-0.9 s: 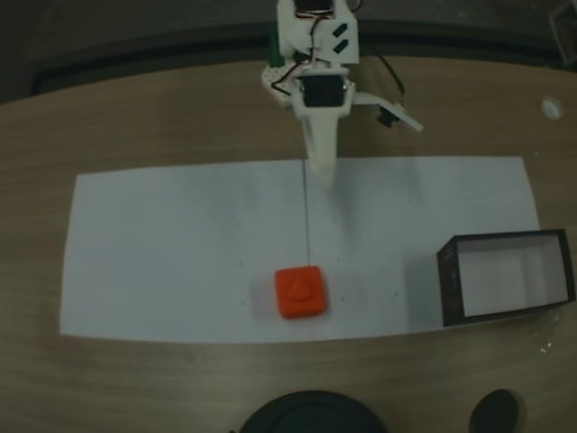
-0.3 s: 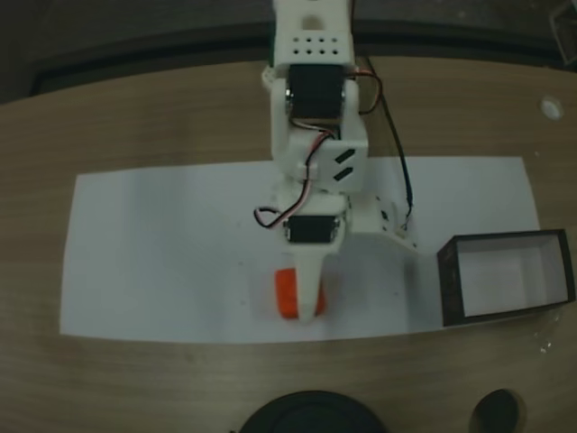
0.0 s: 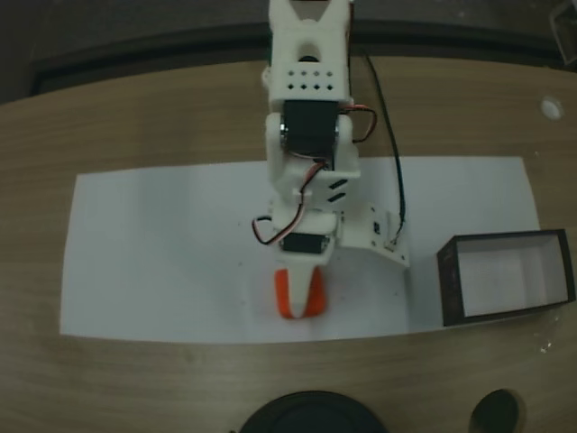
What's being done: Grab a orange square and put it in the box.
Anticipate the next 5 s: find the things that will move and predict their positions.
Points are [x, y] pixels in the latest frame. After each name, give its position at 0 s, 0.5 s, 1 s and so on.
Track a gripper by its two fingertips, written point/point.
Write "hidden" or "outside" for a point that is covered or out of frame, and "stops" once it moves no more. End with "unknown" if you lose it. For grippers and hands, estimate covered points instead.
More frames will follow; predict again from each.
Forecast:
orange cube: [300, 291] [300, 291] [302, 287] [346, 284] [503, 231] [524, 236] [522, 252] [506, 270] stops
gripper: [300, 300]/[310, 255] [323, 300]/[329, 254] [310, 307]/[318, 266] [340, 311]/[340, 288] [558, 221]/[535, 213] [550, 274]/[533, 260] [557, 249]/[539, 236] [545, 266]/[518, 243] [399, 79]/[399, 79] outside outside

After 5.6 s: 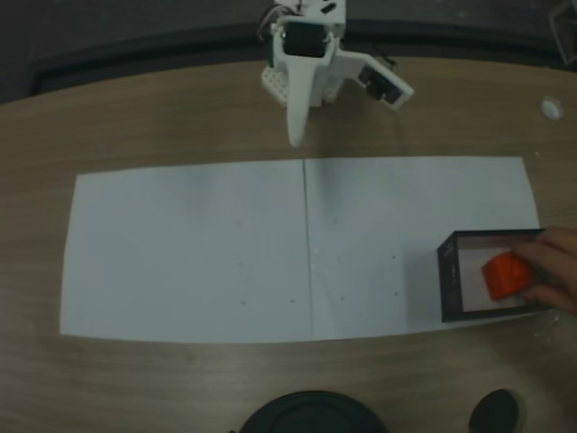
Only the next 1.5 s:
gripper: [296, 117]/[296, 117] [294, 195]/[294, 195] [309, 185]/[309, 185] [309, 185]/[309, 185]

